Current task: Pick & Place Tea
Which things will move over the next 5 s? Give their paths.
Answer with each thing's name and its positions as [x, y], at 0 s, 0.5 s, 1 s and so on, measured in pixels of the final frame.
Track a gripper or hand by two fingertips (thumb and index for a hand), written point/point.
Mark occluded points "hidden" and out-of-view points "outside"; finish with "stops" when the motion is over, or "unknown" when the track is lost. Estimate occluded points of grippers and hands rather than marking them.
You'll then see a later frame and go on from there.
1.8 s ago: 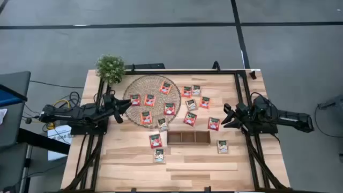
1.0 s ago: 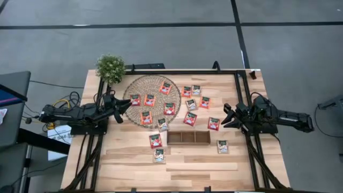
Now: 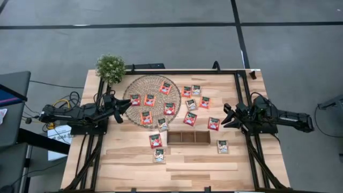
hand on the right: outside outside outside outside outside outside [221, 192]/[223, 187] [218, 191]/[220, 183] [216, 189]/[218, 181] [216, 187]/[218, 179] [215, 186]/[218, 179]
robot's right gripper: [223, 127]/[221, 124] [223, 126]/[221, 124] [219, 114]/[218, 112] [215, 98]/[216, 95] [204, 85]/[205, 82] [203, 80]/[204, 77] [198, 85]/[199, 78] [197, 87]/[198, 81] stops

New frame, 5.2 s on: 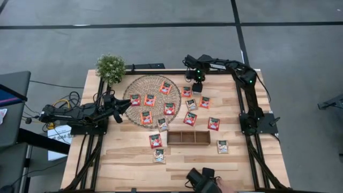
robot's right gripper: [197, 88]/[198, 82] [197, 88]/[197, 84] [198, 86]/[198, 84] [199, 86]/[199, 85] [199, 85]/[199, 85] [202, 82]/[202, 82] [202, 81]/[202, 81] [199, 83]/[199, 80] stops

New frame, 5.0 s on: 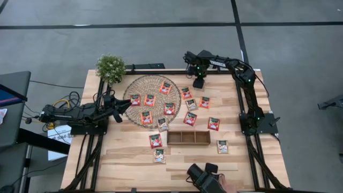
hand on the right: [217, 182]/[221, 174] [220, 182]/[223, 174] [221, 184]/[224, 177] [222, 186]/[225, 180] [221, 191]/[224, 184] outside outside outside outside outside outside
robot's right gripper: [200, 83]/[201, 79] [201, 84]/[202, 79] [202, 86]/[203, 82] [203, 84]/[203, 84] [203, 81]/[203, 81] [203, 88]/[203, 88] [206, 108]/[206, 108] [207, 128]/[207, 128] [206, 133]/[206, 133] [206, 131]/[206, 131] [205, 128]/[205, 128]

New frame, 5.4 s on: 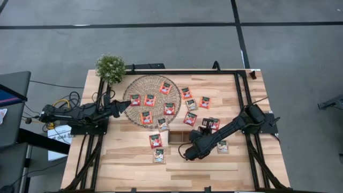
robot's right gripper: [205, 129]/[205, 129] [206, 129]/[206, 129] [206, 131]/[206, 128] [208, 128]/[209, 122] [205, 128]/[206, 123] [204, 126]/[205, 122] [207, 116]/[207, 116] [212, 119]/[212, 119] [213, 121]/[213, 121] [207, 119]/[207, 119] [208, 122]/[208, 122]

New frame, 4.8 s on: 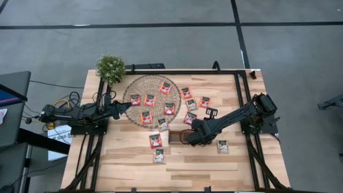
robot's right gripper: [207, 122]/[207, 122] [207, 123]/[207, 123] [209, 125]/[209, 125] [209, 120]/[209, 120] [206, 117]/[206, 117] [205, 121]/[205, 121] [204, 124]/[204, 124] [206, 129]/[206, 129] [207, 129]/[207, 129] [205, 129]/[205, 129] [213, 134]/[213, 134]

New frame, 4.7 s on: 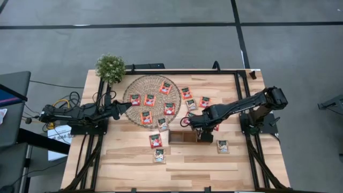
robot's right gripper: [206, 127]/[206, 127] [225, 145]/[225, 145] [224, 146]/[225, 142] [223, 145]/[223, 139] [224, 145]/[224, 141] [226, 144]/[226, 144] [228, 144]/[228, 144] [222, 139]/[222, 139] [205, 136]/[205, 136] [201, 134]/[201, 134] [204, 132]/[204, 132]

